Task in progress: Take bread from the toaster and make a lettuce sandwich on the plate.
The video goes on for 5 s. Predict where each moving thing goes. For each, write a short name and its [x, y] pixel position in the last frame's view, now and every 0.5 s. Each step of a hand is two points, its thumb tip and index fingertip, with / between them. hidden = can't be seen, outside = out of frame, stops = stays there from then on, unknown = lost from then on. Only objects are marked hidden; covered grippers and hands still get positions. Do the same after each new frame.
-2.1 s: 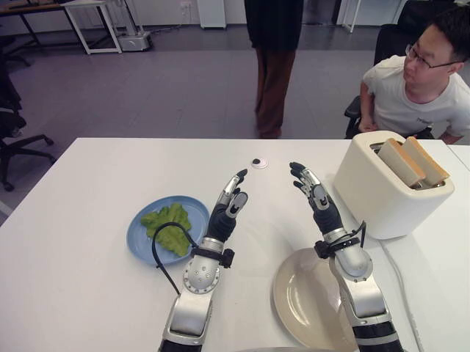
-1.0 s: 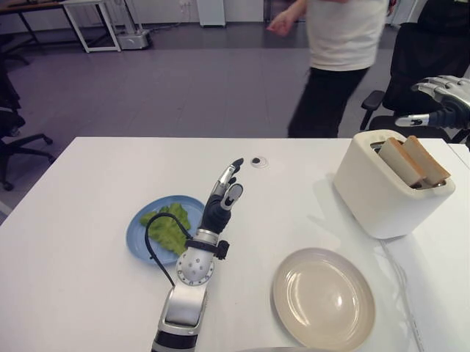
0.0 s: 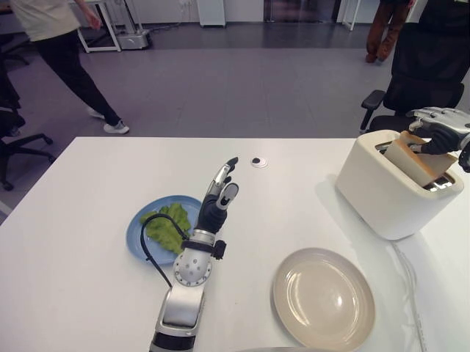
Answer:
white bread slice: [427, 161] [378, 190] [329, 219] [326, 248] [335, 277] [340, 295] stops
green lettuce leaf: [168, 229] [168, 229] [168, 229] [168, 229] [168, 229] [168, 229] [168, 227] [167, 226] [218, 233] [302, 243] [336, 274]
beige plate: [324, 299] [324, 299] [324, 299] [330, 298] [337, 298] [342, 297] stops
left robot hand: [234, 186]/[236, 158] [231, 184]/[233, 157] [228, 182]/[230, 155] [226, 180]/[228, 154] [225, 179]/[226, 154] [209, 193]/[199, 165] [180, 222]/[159, 193] [170, 227]/[161, 204] [216, 229]/[215, 209] [297, 241]/[300, 222] [330, 270]/[337, 250]
right robot hand: [410, 148]/[410, 128] [374, 173]/[367, 155] [338, 198]/[324, 182] [327, 213]/[307, 205] [322, 226]/[298, 227] [321, 221]/[292, 228] [325, 202]/[290, 211] [323, 202]/[291, 211] [325, 174]/[302, 180] [330, 126]/[319, 130] [327, 128]/[315, 131]

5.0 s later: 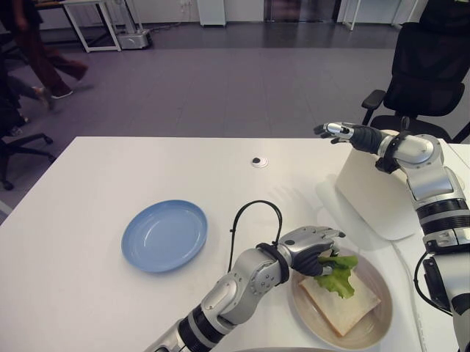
white bread slice: hidden hidden hidden [409, 167] [409, 166] [385, 150] [359, 200] [353, 259] [353, 286] [346, 294] [347, 295]
green lettuce leaf: [336, 274] [335, 276] [334, 288] stops
left robot hand: [330, 270]/[337, 250] [330, 273]/[337, 254] [364, 271]/[355, 228] [261, 193]/[247, 161] [259, 196]/[243, 165] [259, 198]/[243, 167] [258, 199]/[243, 167] [258, 199]/[243, 168] [259, 199]/[244, 168] [276, 223]/[270, 185] [334, 319]/[366, 258]
right robot hand: [327, 128]/[315, 131] [322, 131]/[309, 133] [320, 132]/[308, 135] [386, 124]/[403, 86] [387, 158]/[397, 135] [369, 131]/[367, 112] [339, 180]/[332, 164] [329, 241]/[318, 226] [329, 261]/[312, 253] [324, 229]/[300, 241] [310, 177]/[292, 163]

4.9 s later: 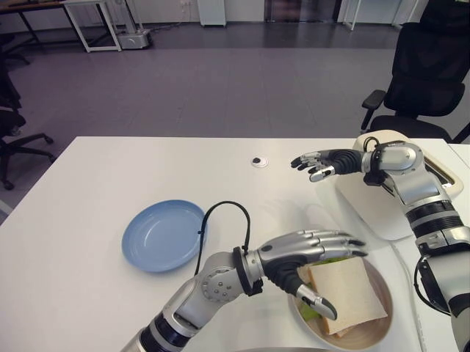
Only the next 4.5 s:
white bread slice: [342, 298] [347, 301] [352, 304] [327, 287] [296, 266] [280, 254] [280, 254] [285, 246] [275, 208] [276, 189]
white bread slice: [346, 294] [353, 298] [359, 302] [332, 286] [300, 263] [284, 249] [284, 249] [289, 243] [278, 205] [279, 186]
green lettuce leaf: [331, 287] [337, 289] [342, 291] [317, 276] [287, 257] [272, 247] [272, 246] [276, 240] [267, 204] [269, 186]
beige plate: [342, 298] [346, 300] [350, 303] [326, 287] [297, 266] [281, 254] [281, 254] [285, 247] [274, 208] [275, 189]
left robot hand: [335, 317]/[366, 254] [333, 328]/[362, 275] [331, 340]/[357, 296] [303, 327]/[328, 284] [285, 296]/[305, 249] [282, 282]/[296, 243] [270, 317]/[278, 312] [261, 312]/[268, 306] [272, 260]/[278, 254] [270, 230]/[275, 224]
right robot hand: [311, 179]/[292, 164] [309, 172]/[291, 158] [307, 164]/[290, 152] [306, 159]/[290, 147] [305, 158]/[289, 146] [312, 204]/[298, 193] [332, 315]/[321, 308] [322, 318]/[307, 315] [293, 257]/[284, 254] [285, 221]/[278, 217]

